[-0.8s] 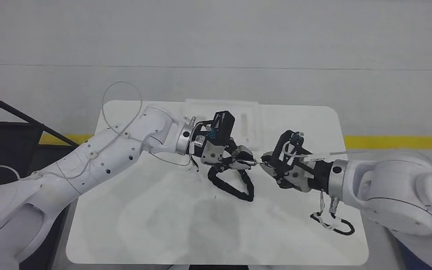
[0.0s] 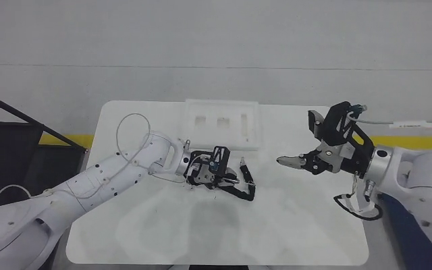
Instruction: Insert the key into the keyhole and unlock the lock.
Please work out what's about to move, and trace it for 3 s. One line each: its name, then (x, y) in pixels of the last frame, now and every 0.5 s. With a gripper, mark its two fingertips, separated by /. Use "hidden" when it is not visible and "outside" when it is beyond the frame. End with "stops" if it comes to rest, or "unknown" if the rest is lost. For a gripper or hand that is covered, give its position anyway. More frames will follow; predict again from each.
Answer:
small key with ring: (247, 183) (241, 209) (243, 207) (246, 206) stops
robot's left gripper: (236, 179)/(235, 181) (231, 203)/(231, 205) (234, 151)/(225, 192) (204, 78)/(206, 130) (202, 54)/(204, 108) stops
robot's right gripper: (277, 164)/(304, 118) (280, 169)/(307, 124) (270, 175)/(294, 129) (260, 156)/(283, 110) (261, 128)/(279, 83) stops

